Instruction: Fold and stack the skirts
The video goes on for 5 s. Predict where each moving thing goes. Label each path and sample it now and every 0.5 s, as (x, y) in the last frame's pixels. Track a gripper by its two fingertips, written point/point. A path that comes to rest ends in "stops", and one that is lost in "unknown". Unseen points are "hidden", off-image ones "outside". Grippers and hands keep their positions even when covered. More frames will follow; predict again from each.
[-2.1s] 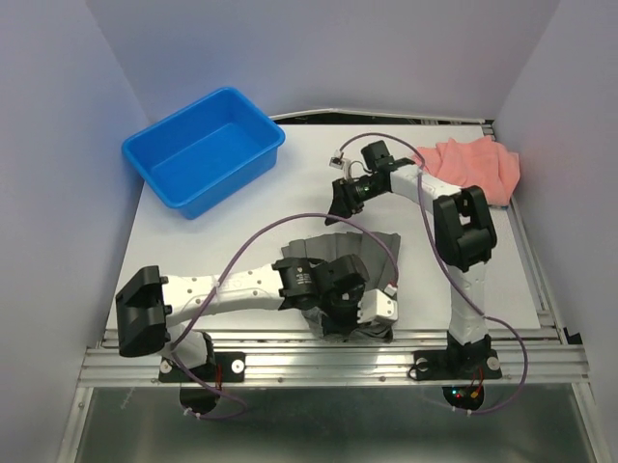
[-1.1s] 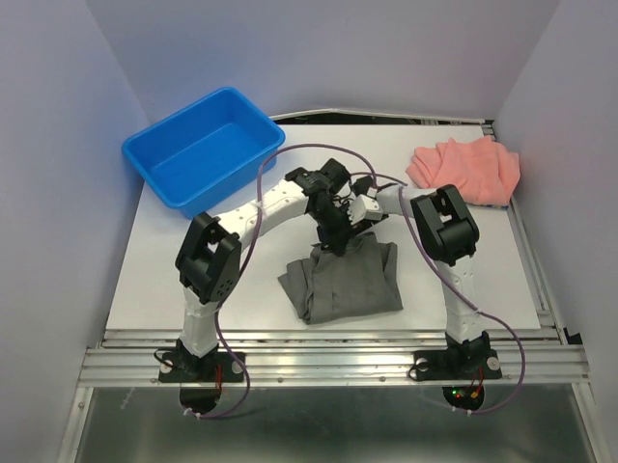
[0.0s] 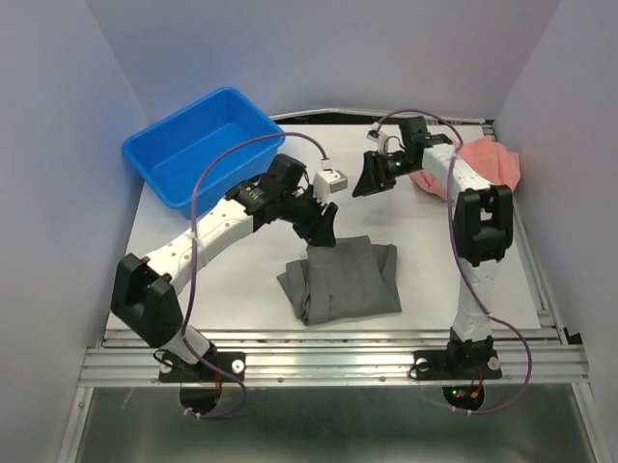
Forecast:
gray skirt: (345, 281) (345, 274) (344, 228) (344, 226) (344, 224) (343, 222) (342, 219) (341, 215) stops
robot's left gripper: (328, 236)/(336, 245) (327, 271)/(336, 270) (325, 203)/(336, 206) (314, 148)/(335, 178) (356, 231)/(353, 258) (363, 249)/(355, 270) (358, 253)/(358, 253) (356, 232)/(356, 232) (355, 238)/(355, 238) (360, 230)/(360, 230) (359, 230)/(359, 230)
robot's right gripper: (351, 196)/(360, 196) (353, 275)/(359, 281) (348, 218)/(357, 220) (375, 178)/(401, 172) (389, 229)/(413, 238) (381, 238)/(401, 253) (378, 241)/(397, 254) (372, 235)/(388, 248) (367, 219)/(378, 234) (361, 214)/(372, 229) (364, 213)/(368, 219)

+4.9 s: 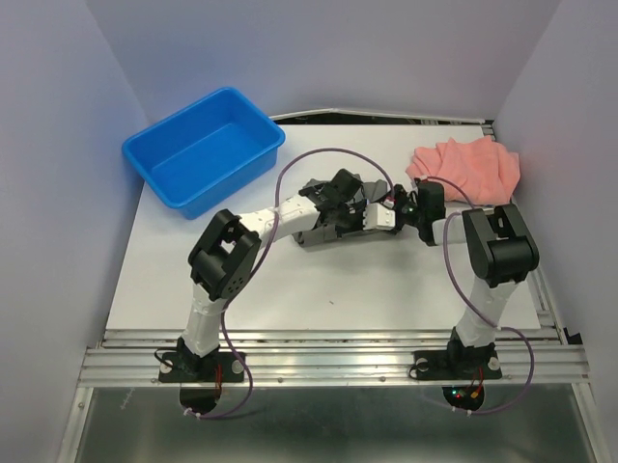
gray skirt: (342, 211) (340, 210) (343, 210) (343, 211) (343, 211) (352, 206) (396, 184) (439, 162) (462, 155) (462, 162) (462, 168)
robot's left gripper: (360, 231)/(360, 231) (311, 204)/(329, 214) (287, 243)/(313, 237) (298, 230)/(321, 219) (295, 228)/(315, 214) (310, 217)/(310, 217) (353, 182)/(353, 182) (405, 150)/(405, 150) (423, 165)/(423, 165) (392, 167)/(412, 170) (371, 152)/(392, 158)
robot's right gripper: (363, 207)/(371, 218) (365, 212)/(368, 213) (367, 212)/(370, 213) (368, 213)/(370, 213) (368, 214)/(371, 214) (369, 213)/(371, 213) (400, 178)/(404, 178) (465, 150)/(469, 150) (498, 161)/(502, 163) (498, 173)/(502, 174) (493, 167)/(513, 177)

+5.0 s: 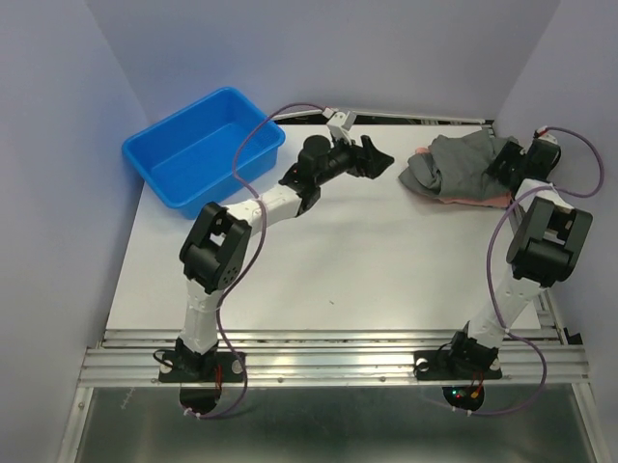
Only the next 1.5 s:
robot's left gripper: (370, 152)/(392, 158) (300, 159)/(326, 164) (259, 174)/(287, 183) (250, 198)/(277, 212)
robot's right gripper: (493, 166)/(513, 177) (502, 153)/(533, 163) (458, 142)/(487, 141) (376, 234)/(398, 223)

